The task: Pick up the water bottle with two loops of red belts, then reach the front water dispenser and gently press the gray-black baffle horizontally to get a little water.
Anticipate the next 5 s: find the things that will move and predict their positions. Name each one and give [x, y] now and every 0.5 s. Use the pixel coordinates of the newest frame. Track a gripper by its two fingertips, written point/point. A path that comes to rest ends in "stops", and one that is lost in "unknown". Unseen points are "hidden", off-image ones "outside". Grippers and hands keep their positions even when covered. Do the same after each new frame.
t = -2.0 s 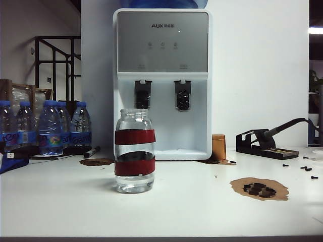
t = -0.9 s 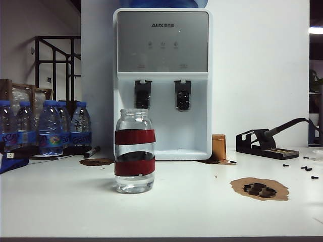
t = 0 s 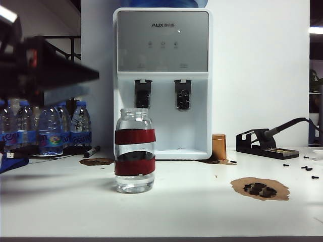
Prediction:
clear bottle with two red bands: [135, 151] [135, 151] [136, 149] [138, 146] [138, 150] [141, 152] [130, 135] [136, 122] [139, 111] [136, 110] [139, 119]
robot's left gripper: [88, 89]/[98, 74] [97, 118]/[104, 113] [114, 135]/[122, 141] [123, 147]/[136, 155] [137, 157]/[150, 166] [146, 159]/[162, 169] [129, 141]/[148, 148] [133, 128]/[153, 130] [133, 118]/[154, 119] [130, 113]/[151, 114] [134, 116]/[155, 116]

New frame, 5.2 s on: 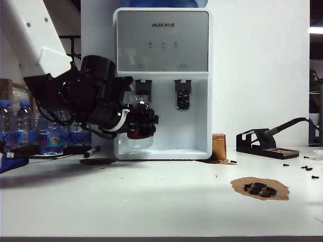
clear bottle with two red bands: [140, 123] [142, 113] [143, 107] [143, 108] [142, 107] [141, 105] [143, 106] [164, 120] [175, 134] [171, 145] [168, 148]
robot's left gripper: [134, 128]/[155, 129] [138, 116]/[158, 116] [139, 114]/[159, 114] [139, 115]/[159, 115] [138, 117]/[158, 117] [137, 115]/[157, 113] [138, 113]/[159, 110] [170, 114]/[196, 112] [169, 144]/[197, 145] [167, 153]/[195, 156] [161, 157]/[189, 163]

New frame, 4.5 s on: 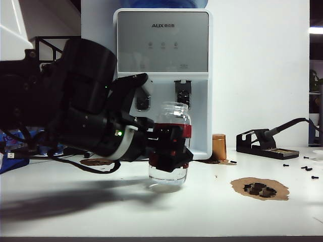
clear bottle with two red bands: [171, 144] [168, 148] [165, 150] stops
robot's left gripper: [168, 152]/[195, 155] [162, 158]/[190, 163] [156, 165]/[193, 174] [149, 183]/[184, 194] [79, 163]/[84, 165] outside outside outside outside outside outside

